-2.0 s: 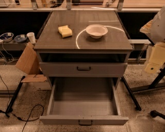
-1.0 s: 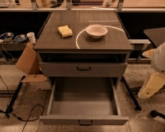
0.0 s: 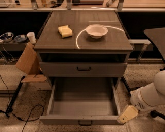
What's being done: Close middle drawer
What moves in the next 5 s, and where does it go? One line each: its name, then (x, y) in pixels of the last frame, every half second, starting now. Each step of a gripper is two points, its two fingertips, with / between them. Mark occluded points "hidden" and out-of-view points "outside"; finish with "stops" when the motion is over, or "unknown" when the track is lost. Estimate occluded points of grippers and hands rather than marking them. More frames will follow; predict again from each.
grey drawer with black handle: (84, 101) (84, 101) (84, 101) (84, 101) (84, 101) (84, 101) (84, 101) (84, 99) (84, 97) (84, 95) (84, 94)
robot gripper: (120, 122)/(118, 120) (120, 125)/(118, 122) (119, 129)/(117, 127) (120, 128)/(118, 126) (120, 127)/(118, 125) (116, 130)/(114, 127) (114, 131)/(112, 129) (113, 128)/(111, 125) (111, 125)/(109, 122) (108, 122)/(107, 119) (107, 119)/(105, 116)

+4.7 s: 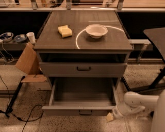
grey drawer with black handle: (84, 94) (84, 93) (84, 92) (84, 91) (84, 90) (84, 88) (84, 86) (84, 85) (84, 84) (84, 83) (84, 81)
robot gripper: (108, 121)/(106, 118) (106, 119)/(105, 115) (105, 115)/(104, 112) (104, 111)/(103, 109) (103, 109)/(102, 106) (101, 106)/(101, 103) (99, 103)/(99, 100) (96, 100)/(97, 97) (94, 98)/(95, 95) (95, 97)/(95, 94) (96, 96)/(97, 93)

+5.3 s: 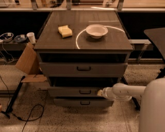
grey drawer with black handle: (84, 81) (84, 80) (84, 79) (84, 78) stops
robot gripper: (98, 95)/(98, 92) (100, 94)/(101, 91) (101, 94)/(102, 90) (102, 92)/(102, 89) (102, 91)/(103, 88) (102, 91)/(103, 88) (103, 90)/(103, 88) (104, 90)/(104, 88) (104, 90)/(105, 87) (106, 91)/(106, 88) (106, 91)/(107, 89)

